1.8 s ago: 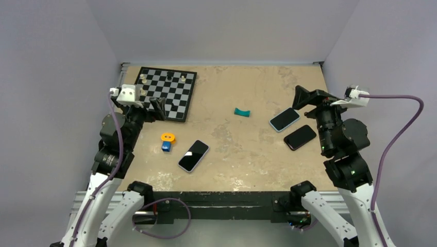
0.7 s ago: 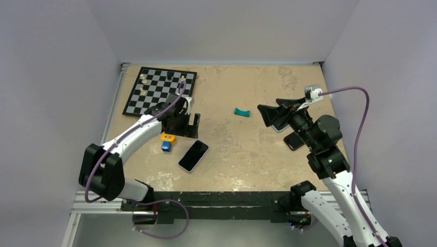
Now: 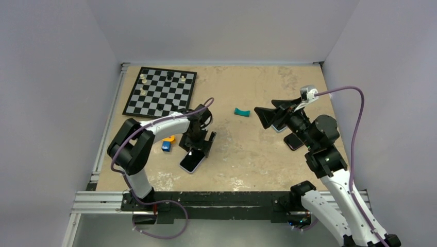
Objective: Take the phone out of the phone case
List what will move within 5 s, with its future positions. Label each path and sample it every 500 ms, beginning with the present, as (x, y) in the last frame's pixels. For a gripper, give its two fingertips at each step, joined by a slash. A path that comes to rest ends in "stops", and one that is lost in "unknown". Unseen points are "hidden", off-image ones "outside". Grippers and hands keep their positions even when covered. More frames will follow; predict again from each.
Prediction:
black smartphone: (195, 157) (197, 158) (199, 158) (199, 154) (199, 146) (201, 148) (200, 154) (204, 144) (205, 141) stops
lavender phone case: (195, 157) (197, 158) (199, 158) (199, 154) (199, 146) (201, 148) (200, 154) (204, 144) (205, 141) stops
robot's left gripper: (189, 151)/(207, 156) (193, 152)/(209, 158) (193, 153)/(209, 158) (190, 151)/(207, 154) (189, 146)/(205, 144) (189, 147)/(205, 145) (196, 145)/(201, 144) (182, 141)/(195, 141) (193, 140)/(203, 140) (208, 136)/(209, 137) (206, 134)/(206, 135)
robot's right gripper: (256, 107)/(272, 100) (252, 110)/(268, 107) (251, 118)/(268, 116) (240, 136)/(254, 133) (214, 155)/(224, 149) (203, 157)/(210, 150) (200, 158)/(200, 157) (205, 147)/(205, 146) (207, 147)/(207, 147) (207, 148)/(207, 147) (215, 155)/(212, 148)

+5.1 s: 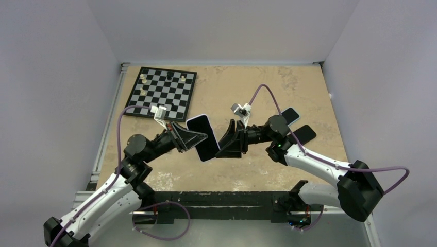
black smartphone: (203, 138) (206, 137) (205, 138) (200, 133) (197, 128) (195, 128) (192, 131) (194, 132) (195, 131) (196, 138) (202, 142)
lavender phone case: (203, 138) (206, 137) (205, 138) (200, 133) (197, 128) (195, 128) (192, 131) (194, 132) (195, 131) (196, 138) (202, 142)
robot's left gripper: (206, 133)/(206, 133) (209, 133)/(209, 133) (210, 134)/(210, 135) (206, 127)/(205, 128) (200, 116)/(199, 115) (197, 114)/(197, 114) (196, 124)/(197, 124) (197, 126)/(197, 126) (199, 123)/(199, 123) (196, 128)/(197, 127) (206, 132)/(206, 132)
robot's right gripper: (216, 156)/(213, 150) (217, 160)/(215, 156) (216, 162)/(216, 161) (207, 157)/(206, 155) (200, 141)/(200, 139) (203, 141)/(204, 140) (210, 154)/(213, 147) (206, 141)/(209, 134) (199, 140)/(199, 139) (203, 146)/(203, 146) (208, 151)/(208, 150)

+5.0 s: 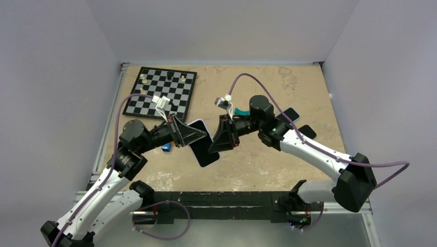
black smartphone: (203, 143) (198, 133) (196, 123) (192, 122) (188, 125) (193, 120) (198, 126) (199, 132) (199, 136) (200, 139) (199, 141)
lavender phone case: (203, 143) (198, 133) (196, 123) (192, 122) (188, 125) (193, 120) (198, 126) (199, 132) (199, 136) (200, 139) (199, 141)
robot's left gripper: (205, 132)/(206, 132) (197, 119)/(197, 119) (191, 110)/(191, 110) (189, 111)/(189, 110) (186, 116)/(185, 115) (193, 110)/(192, 109) (196, 114)/(195, 113) (200, 121)/(199, 121) (202, 124)/(202, 124) (203, 126)/(204, 127) (208, 130)/(207, 131)
robot's right gripper: (209, 151)/(208, 149) (208, 148)/(207, 143) (205, 140)/(204, 138) (200, 142)/(200, 141) (195, 145)/(195, 142) (201, 142)/(200, 140) (203, 147)/(202, 145) (215, 154)/(215, 142) (218, 154)/(216, 142) (214, 157)/(214, 155) (213, 163)/(212, 161)

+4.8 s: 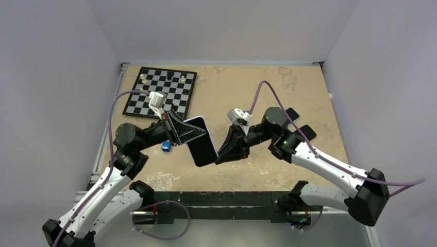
black smartphone: (201, 141) (195, 140) (193, 131) (194, 130) (194, 129) (193, 127) (192, 125) (196, 121) (198, 118) (198, 116) (195, 118)
lavender phone case: (201, 141) (195, 140) (193, 131) (194, 130) (194, 129) (193, 127) (192, 125) (196, 121) (198, 118) (198, 116) (194, 118)
robot's left gripper: (206, 129)/(206, 130) (205, 128)/(204, 128) (199, 113)/(199, 113) (198, 116)/(198, 116) (198, 115)/(199, 115) (199, 113)/(199, 113) (199, 112)/(199, 112) (189, 129)/(194, 134) (193, 135)/(196, 141) (197, 134)/(199, 139) (197, 133)/(199, 136)
robot's right gripper: (214, 160)/(213, 159) (206, 159)/(205, 158) (207, 142)/(209, 137) (217, 145)/(218, 142) (211, 145)/(213, 143) (208, 142)/(209, 141) (200, 140)/(200, 140) (204, 135)/(204, 135) stops

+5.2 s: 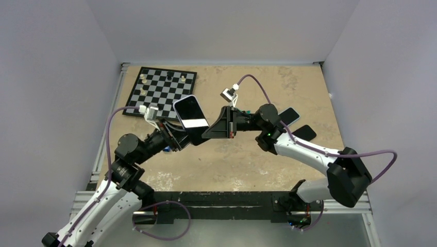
black smartphone: (192, 120) (203, 121) (241, 91) (251, 77) (266, 85) (279, 82) stops
lavender phone case: (191, 120) (183, 128) (200, 146) (210, 148) (209, 149) (209, 152) stops
robot's left gripper: (196, 128)/(199, 131) (183, 137)/(185, 137) (201, 155)/(202, 154) (210, 156)/(211, 156) (208, 157)/(210, 156) (203, 158)/(209, 157) (193, 155)/(207, 153) (192, 140)/(203, 143) (191, 150)/(202, 152) (190, 149)/(200, 150) (189, 148)/(198, 150)
robot's right gripper: (201, 137)/(201, 137) (209, 136)/(209, 136) (244, 103)/(244, 103) (246, 85)/(246, 85) (266, 92)/(266, 92) (273, 82)/(274, 84) (276, 85)/(285, 96) (282, 111)/(294, 122) (280, 114)/(292, 125) (280, 112)/(292, 122) (280, 113)/(293, 122)

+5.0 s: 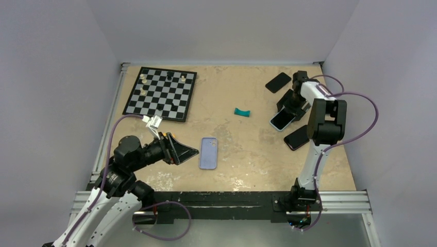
phone in light blue case: (285, 118) (282, 120) (262, 117) (227, 118) (204, 136) (195, 138) (183, 129) (181, 118) (189, 114) (196, 117) (202, 129)
robot's left gripper: (189, 148)/(198, 150) (189, 147)/(198, 149) (187, 144)/(199, 143) (173, 134)/(188, 130) (185, 128)/(198, 125) (197, 139)/(198, 139) (174, 128)/(176, 128) (175, 120)/(176, 120) (179, 118)/(179, 118) (164, 129)/(176, 126) (192, 129)/(200, 131)
robot's right gripper: (280, 113)/(293, 122) (279, 116)/(291, 123) (260, 106)/(273, 110) (219, 116)/(230, 106) (205, 144)/(209, 127) (199, 150)/(201, 132) (205, 140)/(216, 123) (194, 124)/(200, 122) (189, 121)/(189, 121) (201, 119)/(202, 119) (204, 143)/(204, 142)

